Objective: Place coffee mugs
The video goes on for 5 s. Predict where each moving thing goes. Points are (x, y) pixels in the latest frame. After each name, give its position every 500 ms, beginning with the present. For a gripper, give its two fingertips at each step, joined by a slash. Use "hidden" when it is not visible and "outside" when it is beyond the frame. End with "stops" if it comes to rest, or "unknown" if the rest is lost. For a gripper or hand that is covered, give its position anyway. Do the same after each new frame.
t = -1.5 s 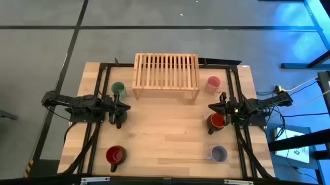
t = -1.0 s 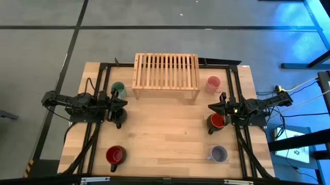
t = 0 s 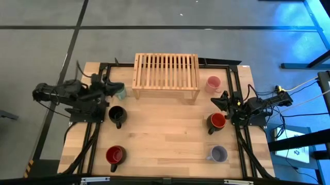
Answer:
black mug: (118, 116) (118, 116) (118, 116) (118, 116) (118, 116) (118, 116) (118, 116) (119, 115) (123, 109) (127, 102) (131, 87)
robot's left gripper: (126, 85)/(126, 85) (140, 95)/(140, 95) (129, 98)/(132, 101) (120, 110)/(122, 113) (116, 116)/(116, 121) (115, 117)/(115, 122) (114, 118)/(114, 123) (114, 120)/(114, 121) (118, 119)/(118, 119) (124, 109)/(124, 110) (130, 94)/(130, 95)

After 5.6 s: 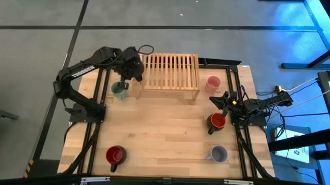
black mug: (136, 69) (139, 61) (141, 55) stops
robot's left gripper: (133, 76)/(133, 76) (135, 69)/(135, 69) (139, 63)/(139, 64) (140, 65)/(140, 65) (141, 63)/(141, 64) (142, 61)/(142, 63) (142, 59)/(142, 63) (144, 50)/(145, 54) (143, 49)/(147, 51) (133, 40)/(137, 42) (136, 43)/(139, 45)

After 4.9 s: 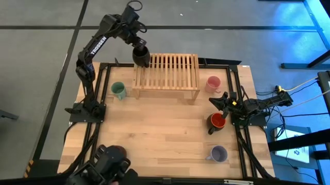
robot's left gripper: (136, 43)/(139, 45) (137, 45)/(140, 47) (138, 48)/(140, 50) (140, 49)/(140, 50) (143, 48)/(143, 48) (143, 46)/(143, 49) (143, 40)/(145, 44) (146, 56)/(147, 61) (138, 72)/(139, 77) (131, 81)/(132, 85) (134, 85)/(134, 89)
robot's right gripper: (209, 100)/(209, 100) (209, 100)/(209, 100) (209, 100)/(209, 100) (209, 100)/(209, 100) (209, 100)/(209, 100) (209, 100)/(209, 100) (209, 100)/(209, 100) (209, 100)/(209, 100) (205, 99)/(205, 98) (200, 107)/(200, 107) (209, 127)/(212, 125)

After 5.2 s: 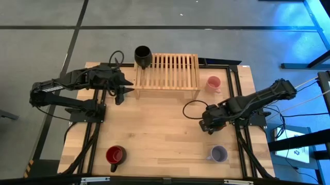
black mug with bright red interior: (216, 123) (216, 123) (217, 122) (214, 118) (210, 117) (208, 116) (206, 115) (202, 113) (199, 113) stops
robot's right gripper: (208, 130)/(214, 129) (209, 132)/(215, 131) (209, 130)/(215, 130) (213, 126)/(216, 126) (214, 124)/(215, 124) (211, 124)/(212, 124) (211, 121)/(212, 121) (207, 118)/(209, 117) (203, 118)/(207, 116) (204, 123)/(210, 118) (209, 123)/(212, 119)

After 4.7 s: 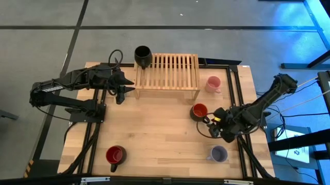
black mug with bright red interior: (199, 113) (198, 112) (197, 111) (196, 110) (192, 110) (177, 107) (165, 95) (162, 74) (163, 63) (163, 58) (161, 57)
robot's left gripper: (135, 84)/(135, 88) (135, 84)/(136, 89) (135, 81)/(136, 86) (135, 81)/(137, 85) (135, 81)/(137, 85) (129, 82)/(129, 87) (125, 81)/(126, 86) stops
robot's right gripper: (207, 125)/(211, 121) (208, 121)/(211, 116) (204, 123)/(207, 117) (202, 121)/(205, 117) (200, 119)/(201, 118) (185, 115)/(186, 114) (168, 106)/(169, 105) (167, 81)/(169, 81) (167, 67)/(169, 67) (164, 65)/(165, 64) (162, 65)/(164, 65)

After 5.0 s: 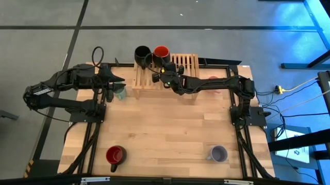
black mug with dark red interior: (116, 157) (116, 157) (116, 157) (116, 157) (116, 157) (116, 157) (116, 157) (116, 157) (116, 157) (125, 154) (139, 139)
robot's left gripper: (125, 80)/(126, 84) (125, 80)/(126, 84) (125, 80)/(126, 84) (126, 88)/(126, 92) (130, 108)/(129, 112) (131, 139)/(130, 144) (116, 150)/(115, 155) (117, 145)/(116, 150) (120, 146)/(119, 150) (122, 145)/(122, 145) (136, 129)/(136, 130)
robot's right gripper: (162, 65)/(164, 65) (160, 66)/(163, 65) (158, 66)/(166, 64) (158, 108)/(162, 101) (167, 132)/(170, 124) (173, 147)/(176, 138) (174, 148)/(176, 139) (174, 147)/(176, 138) (174, 146)/(176, 137) (174, 146)/(177, 137) (169, 146)/(171, 136)

